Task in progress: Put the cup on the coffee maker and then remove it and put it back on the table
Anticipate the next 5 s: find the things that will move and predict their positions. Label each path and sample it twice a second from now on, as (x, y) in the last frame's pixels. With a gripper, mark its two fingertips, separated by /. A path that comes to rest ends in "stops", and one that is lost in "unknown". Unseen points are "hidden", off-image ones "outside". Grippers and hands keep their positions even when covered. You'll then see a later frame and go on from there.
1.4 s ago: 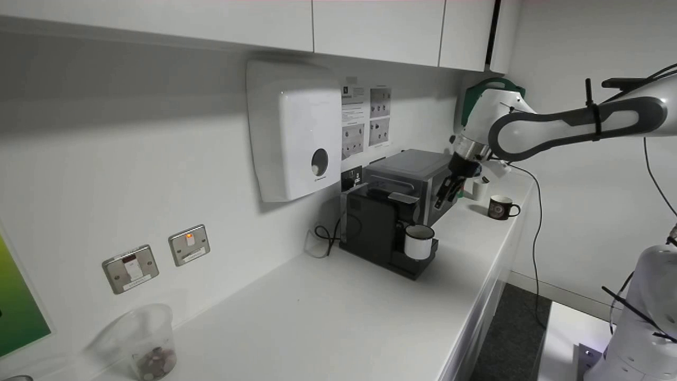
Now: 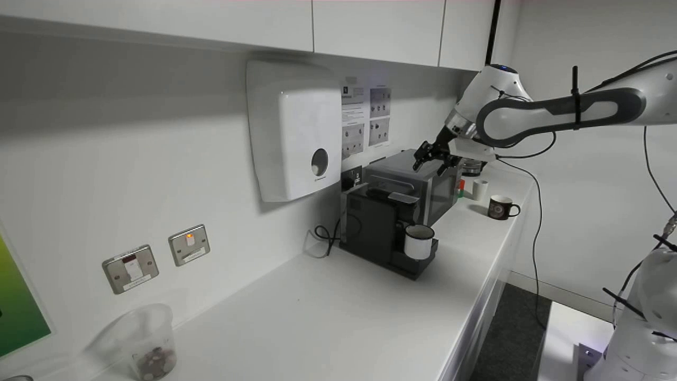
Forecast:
gripper: (437, 175)/(415, 171) (437, 175)/(414, 172) (440, 173)/(416, 171) (439, 169)/(415, 168) (436, 174)/(412, 172) (434, 178)/(410, 178) (434, 180)/(411, 180) stops

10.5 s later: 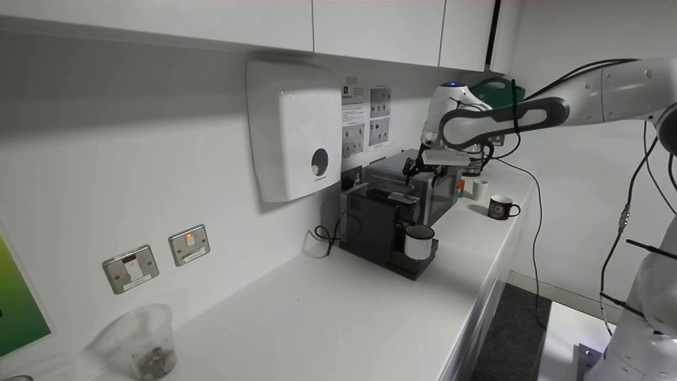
gripper: (432, 187)/(408, 186) (428, 187)/(405, 187) (430, 186)/(407, 187) (429, 187)/(406, 188) (429, 188)/(406, 189) (429, 188)/(406, 188) (433, 182)/(410, 182) (436, 172)/(412, 171) (435, 165)/(414, 165) (438, 168)/(422, 171) (446, 175)/(434, 180)

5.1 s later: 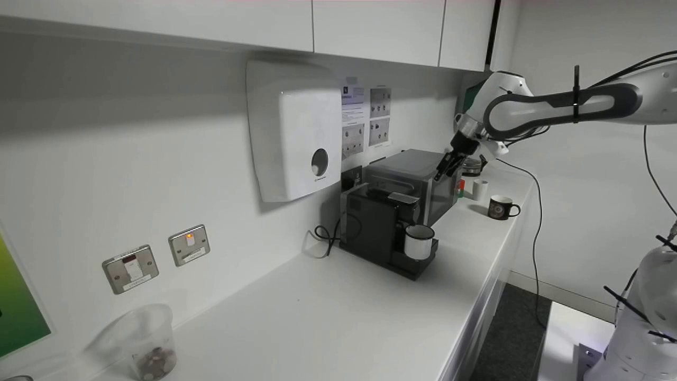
gripper: (447, 176)/(436, 182) (457, 186)/(446, 192) (466, 194)/(455, 201) (467, 196)/(457, 202) (468, 196)/(457, 203) (472, 201)/(457, 205) (471, 202)/(455, 206) (466, 203)/(450, 208) stops

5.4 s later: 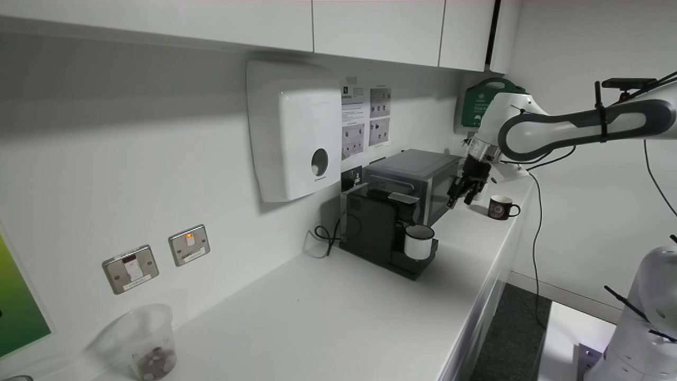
gripper: (466, 204)/(449, 208) (466, 204)/(449, 208) (466, 204)/(449, 209) (466, 208)/(447, 212) (460, 212)/(439, 214) (452, 212)/(430, 214) (448, 218)/(426, 220) (447, 222)/(425, 226) (446, 226)/(424, 230) (445, 229)/(423, 233) (445, 232)/(423, 236)

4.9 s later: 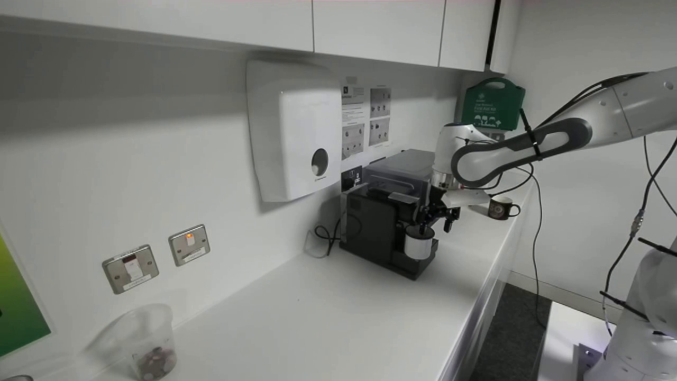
gripper: (445, 232)/(423, 236) (446, 234)/(423, 238) (447, 237)/(424, 241) (447, 238)/(424, 241) (445, 234)/(422, 237) (446, 234)/(422, 237) (447, 227)/(423, 229) (437, 227)/(426, 227) stops

